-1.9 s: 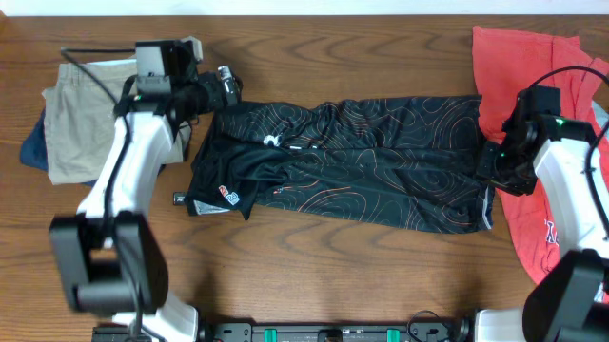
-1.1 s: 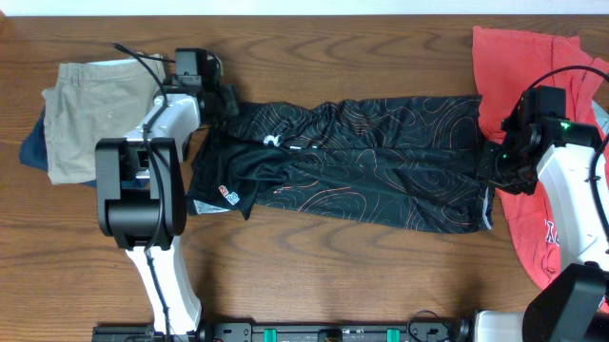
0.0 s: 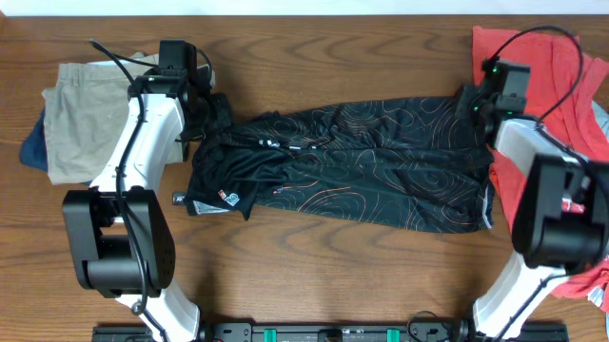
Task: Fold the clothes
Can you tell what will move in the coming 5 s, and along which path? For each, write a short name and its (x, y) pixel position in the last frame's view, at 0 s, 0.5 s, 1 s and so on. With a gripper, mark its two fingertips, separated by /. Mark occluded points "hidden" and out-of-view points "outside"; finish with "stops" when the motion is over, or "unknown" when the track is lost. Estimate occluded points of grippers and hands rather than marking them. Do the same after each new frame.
black patterned shirt: (347, 162) (347, 161) (347, 161) (347, 162) (347, 162) (347, 161) (346, 165) (343, 178) (340, 191) (339, 199) (338, 199)
robot's left gripper: (225, 118)/(226, 118) (225, 120)/(226, 120) (225, 120)/(226, 120) (225, 123)/(226, 122) (225, 123)/(226, 122) (225, 123)/(226, 122) (225, 123)/(226, 123) (222, 153)/(223, 152) (216, 177)/(217, 176) (201, 201)/(222, 195) (199, 197)/(221, 192)
robot's right gripper: (457, 92)/(478, 98) (458, 94)/(482, 101) (472, 101)/(472, 101) (459, 105)/(459, 105) (458, 101)/(478, 106) (455, 99)/(478, 106) (467, 108)/(467, 108) (490, 148)/(490, 148) (508, 194)/(508, 194) (498, 196)/(521, 204) (481, 211)/(505, 219)

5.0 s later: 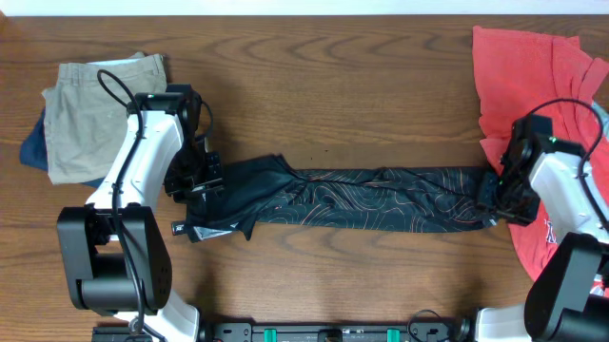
black patterned shirt: (338, 199) (336, 196) (336, 195) (328, 196) (306, 199) (302, 199) (302, 199) (303, 199) (290, 202) (291, 199) (297, 197)
robot's left gripper: (199, 197)/(221, 192) (207, 200)/(230, 194) (209, 203)/(232, 197) (210, 202)/(233, 195) (210, 200)/(233, 193) (207, 201)/(236, 192) (203, 200)/(241, 190) (210, 206)/(227, 202) (201, 203)/(202, 203) (246, 167)/(247, 167) (324, 192)/(350, 196)
robot's right gripper: (481, 211)/(505, 219) (464, 211)/(492, 222) (478, 205)/(478, 205) (480, 187)/(480, 187) (378, 196)/(378, 196) (340, 214)/(374, 194) (364, 202)/(403, 186) (376, 203)/(417, 190) (415, 191)/(460, 189) (431, 191)/(477, 192) (431, 194)/(478, 195)

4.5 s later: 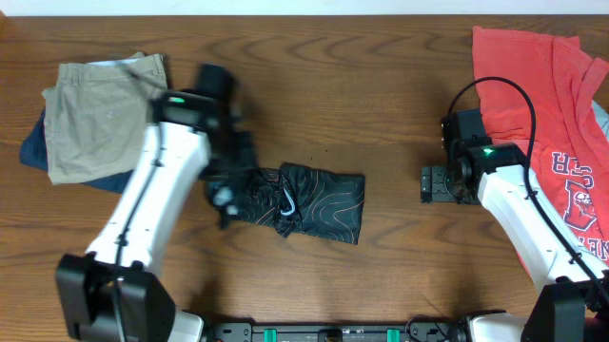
black patterned shirt: (291, 199) (297, 197) (304, 196) (310, 196) (314, 195) (266, 165) (147, 114) (114, 132) stops
robot's left gripper: (246, 167)/(247, 167) (324, 192)/(350, 196) (249, 155)/(284, 149) (252, 168)/(288, 166) (292, 187)/(296, 187) (237, 138)/(239, 137) (79, 97)/(81, 96) (42, 135)/(76, 100) (170, 118)/(213, 103) (199, 179)/(248, 174) (169, 177)/(225, 178)
robot's right gripper: (431, 191)/(477, 192) (431, 194)/(478, 195) (429, 194)/(476, 196) (429, 197)/(476, 198) (429, 198)/(477, 199) (429, 199)/(477, 200) (429, 199)/(477, 200) (429, 199)/(477, 200) (405, 176)/(450, 179) (411, 172)/(458, 171) (439, 171)/(494, 166)

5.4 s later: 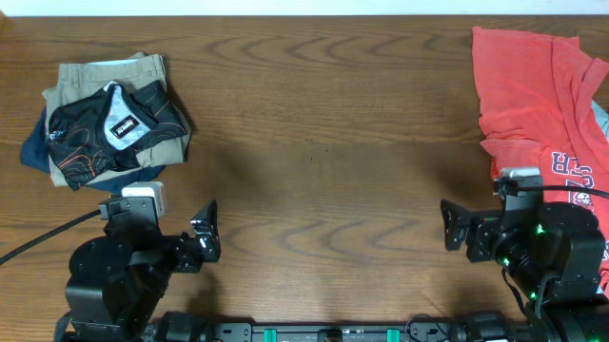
robot's left gripper: (157, 200)/(215, 204) (156, 200)/(215, 204) (158, 205)/(215, 208) (158, 207)/(216, 210) (158, 207)/(216, 210) (158, 207)/(216, 210) (158, 207)/(216, 210) (158, 207)/(216, 210) (155, 224)/(212, 226) (172, 202)/(222, 205) (175, 193)/(224, 195)
robot's right gripper: (444, 202)/(500, 196) (442, 218)/(497, 213) (449, 211)/(505, 203) (450, 200)/(507, 192) (449, 188)/(504, 187) (446, 191)/(500, 189) stops

